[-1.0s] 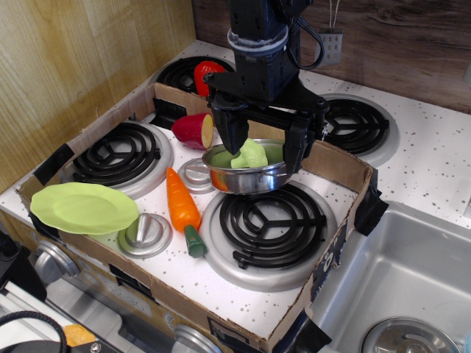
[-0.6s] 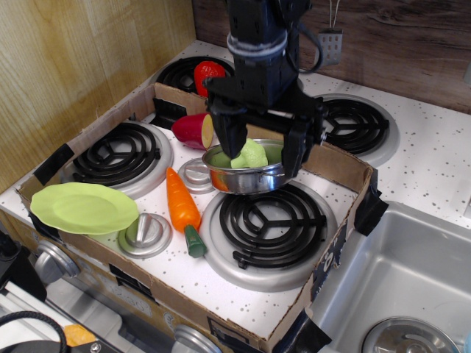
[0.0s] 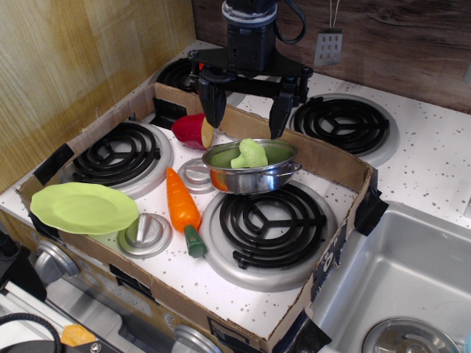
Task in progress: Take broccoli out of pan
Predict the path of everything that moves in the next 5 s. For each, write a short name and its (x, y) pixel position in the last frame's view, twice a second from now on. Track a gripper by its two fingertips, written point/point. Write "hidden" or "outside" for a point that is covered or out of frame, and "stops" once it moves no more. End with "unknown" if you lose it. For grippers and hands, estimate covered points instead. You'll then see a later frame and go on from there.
green toy broccoli: (249, 156) (249, 156) (249, 156) (249, 156) (251, 155) (256, 155) (259, 139) (254, 110) (241, 132) (264, 212) (242, 292)
black robot gripper: (215, 128)/(275, 139) (203, 120)/(258, 127) (217, 137)/(271, 143) (223, 155)/(278, 159) (230, 166)/(286, 169) (241, 168)/(281, 169) (245, 153)/(277, 154) (238, 127)/(272, 129) (221, 149)/(261, 154) (247, 232)/(293, 231) (228, 317)/(273, 310)

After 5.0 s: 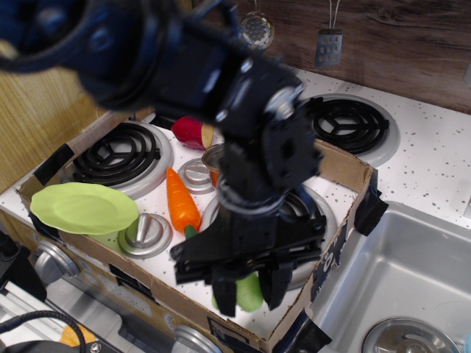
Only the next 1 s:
green toy broccoli: (242, 292) (237, 296) (233, 295)
black robot gripper: (228, 317)/(273, 310) (200, 308)/(271, 299) (195, 230)/(273, 229)

